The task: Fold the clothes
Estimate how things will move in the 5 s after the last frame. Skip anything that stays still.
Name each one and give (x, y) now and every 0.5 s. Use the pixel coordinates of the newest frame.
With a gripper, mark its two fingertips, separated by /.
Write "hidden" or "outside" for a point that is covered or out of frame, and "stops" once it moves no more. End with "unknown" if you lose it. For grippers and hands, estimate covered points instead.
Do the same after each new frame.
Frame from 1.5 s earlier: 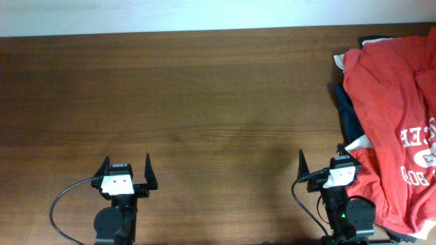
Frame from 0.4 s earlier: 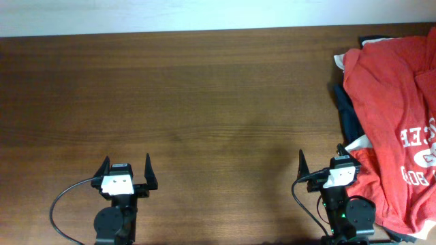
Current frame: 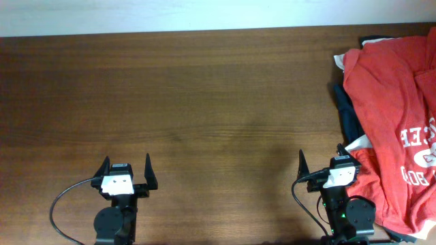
red soccer T-shirt: (398, 129) (397, 129) (397, 129) (396, 129) (396, 129) (395, 127) (375, 112) (349, 95) (328, 103) (317, 110) (293, 106)
robot's left gripper: (110, 158)/(146, 156) (109, 153)/(148, 153) (109, 139)/(148, 139) (112, 138)/(151, 139) (113, 138)/(152, 139) (113, 137)/(152, 139) (112, 135)/(151, 137) (112, 135)/(151, 137) (112, 135)/(151, 137) (170, 131)/(198, 136) (228, 140)/(228, 140)
robot's right gripper: (301, 151)/(337, 145) (300, 153)/(335, 146) (302, 147)/(338, 143) (334, 171)/(364, 191) (344, 171)/(356, 180) (352, 179)/(353, 179) (373, 45)/(373, 45) (234, 106)/(234, 106) (199, 114)/(224, 99) (305, 104)/(338, 114) (310, 107)/(343, 118)

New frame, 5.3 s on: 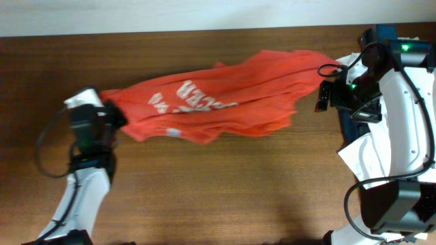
red soccer T-shirt: (221, 99) (209, 100) (197, 102) (193, 102) (193, 101) (193, 101) (193, 101) (191, 105) (183, 116) (177, 120) (178, 122)
robot's left gripper: (118, 101)/(118, 100) (164, 151)/(189, 141) (160, 152)/(160, 152) (101, 162)/(114, 146) (165, 163)/(177, 148) (166, 152)/(170, 145) (170, 157)/(175, 149) (171, 151)/(171, 151) (136, 166)/(136, 166) (134, 172)/(134, 171) (134, 172)/(135, 172)
robot's right gripper: (316, 110)/(351, 119) (316, 110)/(352, 119) (318, 112)/(354, 120) (319, 112)/(355, 120) (319, 111)/(355, 120) (319, 112)/(355, 120) (319, 112)/(355, 120) (319, 112)/(355, 120) (309, 118)/(343, 126) (268, 137)/(295, 144) (273, 121)/(278, 122)

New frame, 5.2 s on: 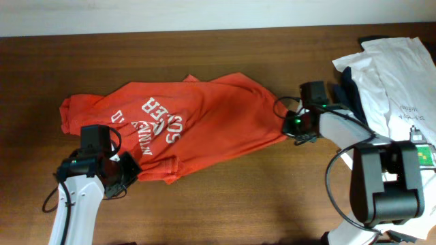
red soccer T-shirt: (178, 124) (195, 135) (195, 135) (195, 135) (195, 135) (196, 128) (195, 108) (194, 100) (198, 91) (192, 28) (218, 83)
robot's left gripper: (134, 175)/(134, 175) (131, 187)/(134, 185) (128, 189)/(144, 176) (144, 182)/(155, 174) (141, 179)/(148, 175) (147, 174)/(147, 174) (84, 90)/(84, 90) (32, 54)/(32, 54) (70, 19)/(70, 19) outside (133, 112)/(133, 112)
robot's right gripper: (291, 132)/(291, 132) (329, 145)/(329, 146) (329, 146)/(329, 146) (329, 146)/(329, 146) (329, 146)/(329, 146) (327, 151)/(328, 151) (357, 99)/(357, 99) (404, 71)/(404, 71) (350, 32)/(351, 32) outside (333, 109)/(333, 109)

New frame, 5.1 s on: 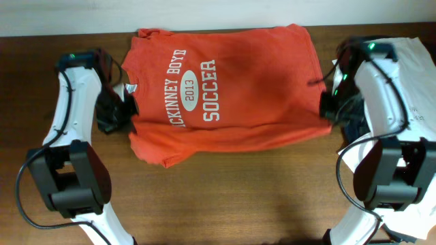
red soccer T-shirt: (221, 90) (215, 113) (210, 114) (206, 114) (206, 114) (206, 114) (207, 114) (207, 115) (207, 117) (203, 132) (200, 136)
robot's left gripper: (137, 131)/(137, 131) (112, 171)/(112, 171) (98, 155)/(98, 155) (111, 134)/(111, 134) (106, 131)/(112, 125) (134, 133)/(155, 124) (156, 146)/(173, 146) (147, 146)/(160, 145) (137, 154)/(154, 148) (123, 184)/(140, 173) (99, 129)/(126, 117)
robot's right gripper: (329, 129)/(330, 129) (328, 171)/(328, 172) (330, 151)/(330, 151) (320, 114)/(320, 114) (305, 102)/(321, 107) (306, 142)/(313, 144) (309, 146)/(314, 147) (314, 146)/(319, 147) (321, 155)/(323, 155) (325, 178)/(328, 178) (318, 125)/(335, 131)

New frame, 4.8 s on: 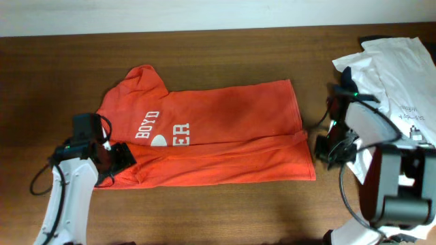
red soccer T-shirt: (200, 136) (200, 136) (200, 136) (200, 137) (201, 139) (201, 150) (202, 159) stops
robot's left gripper: (108, 172)/(130, 159) (104, 72)/(129, 64) (137, 70)/(154, 68) (142, 74)/(142, 74) (143, 101)/(143, 101) (133, 128)/(133, 128) (126, 162)/(126, 162) (131, 135)/(131, 135) (134, 152)/(145, 149) (118, 160)/(136, 153) (106, 167)/(124, 155)
robot's right gripper: (325, 168)/(328, 168) (313, 121)/(332, 127) (310, 121)/(329, 127) (301, 87)/(319, 91) (284, 84)/(284, 84) (310, 115)/(310, 115) (315, 136)/(315, 136) (312, 154)/(313, 154) (310, 156)/(318, 156) (300, 159)/(308, 159) (311, 161)/(311, 161)

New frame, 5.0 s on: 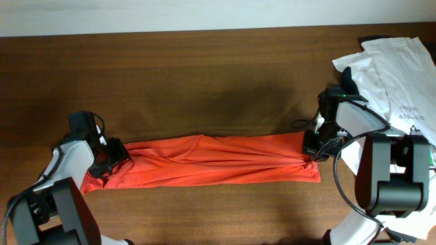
red soccer T-shirt: (203, 161) (203, 160) (193, 162) (184, 163) (183, 164) (183, 164) (182, 163) (182, 162) (179, 160) (170, 157) (162, 153)
robot's left gripper: (106, 167)/(124, 155) (92, 160)/(120, 141) (93, 161)/(120, 142) (93, 161)/(120, 142) (93, 162)/(120, 142) (93, 162)/(120, 142) (93, 162)/(120, 142) (93, 167)/(121, 147) (116, 169)/(122, 165) (72, 137)/(73, 137) (167, 131)/(167, 130)
robot's right gripper: (311, 161)/(311, 161) (300, 157)/(300, 157) (261, 142)/(261, 142) (216, 156)/(216, 156) (199, 165)/(221, 152) (207, 154)/(221, 149) (203, 142)/(203, 142) (216, 138)/(240, 130) (244, 134)/(268, 130) (298, 121)/(323, 123) (298, 122)/(323, 123)

